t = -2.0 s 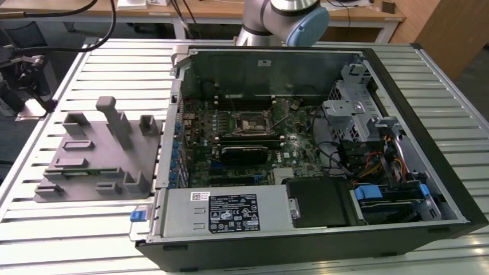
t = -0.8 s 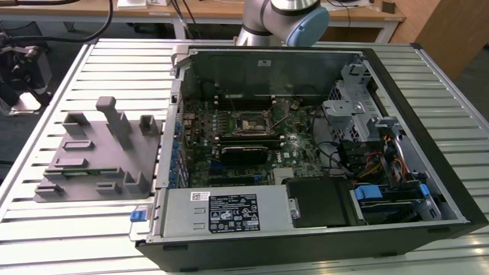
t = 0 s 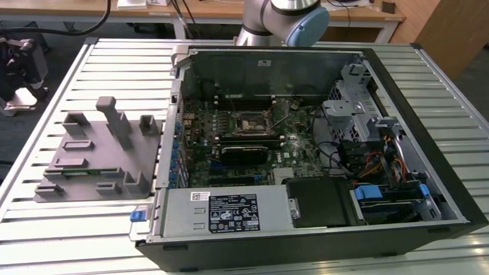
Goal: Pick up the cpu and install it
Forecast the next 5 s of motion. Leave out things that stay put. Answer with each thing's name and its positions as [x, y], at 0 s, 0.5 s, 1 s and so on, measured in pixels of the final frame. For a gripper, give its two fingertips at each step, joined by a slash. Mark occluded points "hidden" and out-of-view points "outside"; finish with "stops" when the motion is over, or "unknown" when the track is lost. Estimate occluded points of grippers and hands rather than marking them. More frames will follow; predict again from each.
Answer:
silver square CPU: [21, 99] [18, 95] [16, 91] [14, 87] [11, 83] [11, 81] [12, 81] [14, 80] [15, 80] stops
gripper: [45, 103]/[18, 103] [43, 99]/[16, 100] [41, 96]/[13, 96] [38, 92]/[10, 92] [36, 88]/[7, 88] [34, 85]/[6, 86] [36, 85]/[7, 85] [38, 85]/[9, 85] [40, 85]/[11, 85] [42, 85]/[13, 85] [44, 85]/[16, 85]

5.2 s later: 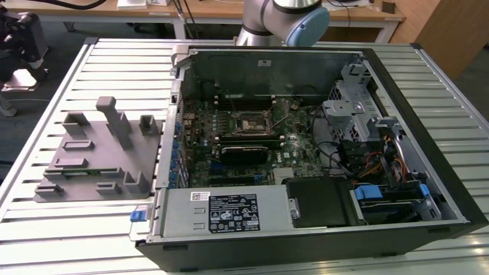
silver square CPU: [20, 80] [23, 80] [25, 80] [28, 80] [30, 80] [32, 80] [34, 80] [37, 80] [39, 80] [41, 80] [44, 80]
gripper: [45, 85]/[17, 85] [48, 85]/[19, 85] [50, 85]/[21, 85] [52, 85]/[23, 85] [54, 85]/[25, 85] [56, 85]/[28, 85] [58, 85]/[30, 85] [61, 85]/[32, 85] [63, 85]/[35, 85] [65, 84]/[37, 85] [67, 84]/[40, 85]

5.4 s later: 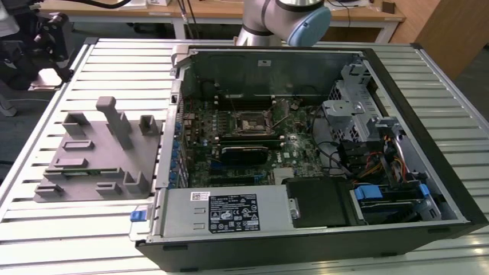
silver square CPU: [46, 79] [48, 79] [50, 79] [52, 79] [54, 79] [56, 79] [58, 79] [62, 79] [66, 79] [72, 79] [78, 79]
gripper: [69, 84]/[41, 84] [72, 84]/[44, 84] [74, 84]/[46, 84] [75, 84]/[47, 84] [76, 84]/[48, 84] [77, 84]/[50, 84] [80, 84]/[52, 84] [84, 84]/[56, 84] [88, 84]/[60, 84] [93, 84]/[65, 84] [99, 84]/[71, 84]

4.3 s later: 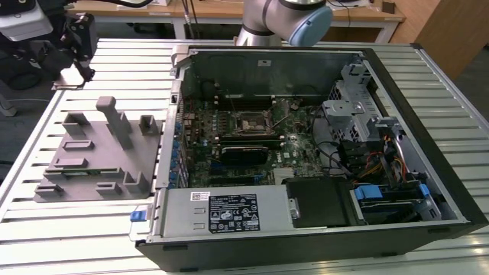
silver square CPU: [69, 79] [76, 79] [83, 79] [89, 79] [94, 79] [98, 79] [103, 79] [105, 79] [108, 79] [110, 79] [114, 79]
gripper: [91, 84]/[63, 84] [96, 84]/[69, 84] [102, 84]/[75, 84] [108, 83]/[81, 84] [113, 83]/[86, 84] [118, 84]/[91, 84] [122, 84]/[95, 84] [123, 84]/[97, 84] [126, 84]/[100, 84] [129, 84]/[102, 84] [132, 84]/[105, 84]

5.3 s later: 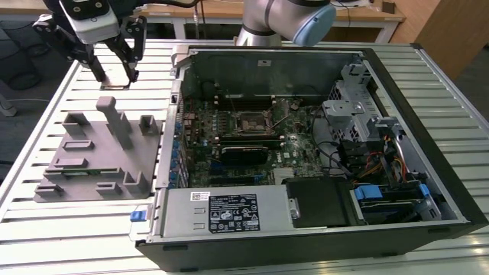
silver square CPU: [116, 79] [120, 79] [123, 79] [125, 79] [131, 79] [134, 79] [141, 79] [149, 80] [157, 80] [161, 80] [165, 80]
gripper: [134, 84]/[107, 84] [137, 84]/[111, 85] [140, 85]/[113, 85] [143, 85]/[117, 85] [148, 85]/[122, 85] [152, 85]/[125, 85] [157, 85]/[131, 85] [165, 84]/[139, 85] [172, 85]/[146, 85] [177, 85]/[151, 85] [180, 85]/[154, 85]

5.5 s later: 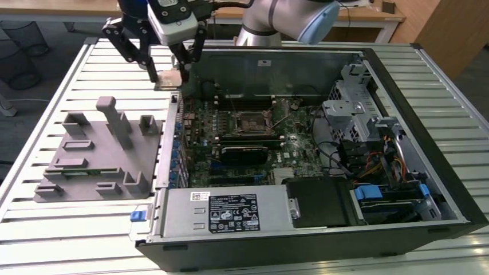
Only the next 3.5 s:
silver square CPU: [169, 80] [172, 80] [176, 80] [180, 80] [182, 80] [185, 80] [188, 80] [189, 80]
gripper: [185, 85]/[160, 85] [190, 85]/[165, 85] [192, 85]/[167, 85] [195, 85]/[169, 85] [198, 85]/[172, 85] [200, 85]/[175, 85] [202, 85]/[177, 85] [204, 85]/[179, 86]

